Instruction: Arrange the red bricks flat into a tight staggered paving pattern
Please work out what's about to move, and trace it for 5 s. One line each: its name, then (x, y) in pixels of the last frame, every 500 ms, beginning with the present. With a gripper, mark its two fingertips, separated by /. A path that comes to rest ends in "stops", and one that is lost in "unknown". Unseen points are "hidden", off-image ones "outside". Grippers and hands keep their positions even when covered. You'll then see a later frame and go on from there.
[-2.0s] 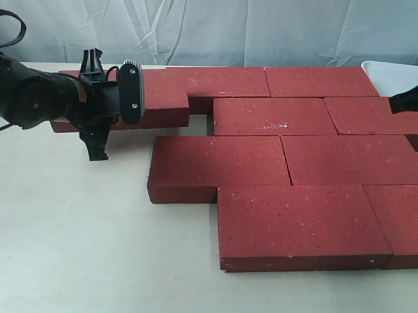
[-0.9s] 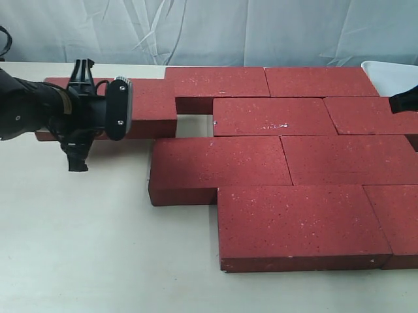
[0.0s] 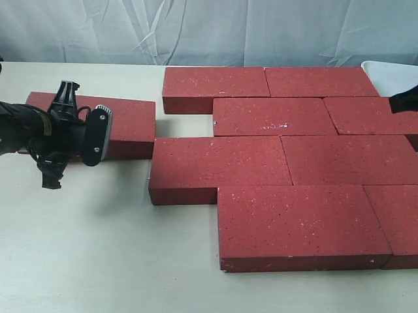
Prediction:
robot's left gripper: (93, 137)/(92, 143) (22, 87)/(31, 98) outside (16, 133)/(17, 133) (31, 125)/(32, 125) (3, 128)/(18, 128) (44, 105)/(44, 105) (74, 126)/(79, 155) (85, 116)/(91, 147) (79, 109)/(85, 142) outside

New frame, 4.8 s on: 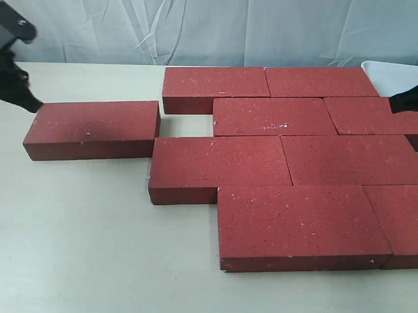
red brick: (93, 130) (95, 129) (94, 127) (92, 125) (92, 125) (92, 125) (94, 125) (97, 124) (98, 123) (110, 123) (138, 124)
robot's left gripper: (19, 79)/(26, 85) (8, 132)/(9, 132) (37, 124)/(37, 124) outside/(17, 104) (84, 70)/(85, 70) (113, 82)/(114, 82) (132, 90)/(133, 91) (140, 93)/(140, 93) (25, 85)/(25, 86) (46, 133)/(46, 133) (75, 134)/(76, 134)

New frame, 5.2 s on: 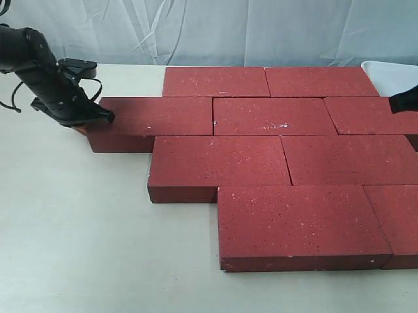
robot's left gripper: (96, 136)/(97, 136) (78, 131)/(103, 138) (26, 89)/(54, 96) (14, 108)/(15, 109) (5, 50)/(5, 50) outside outside outside outside outside outside

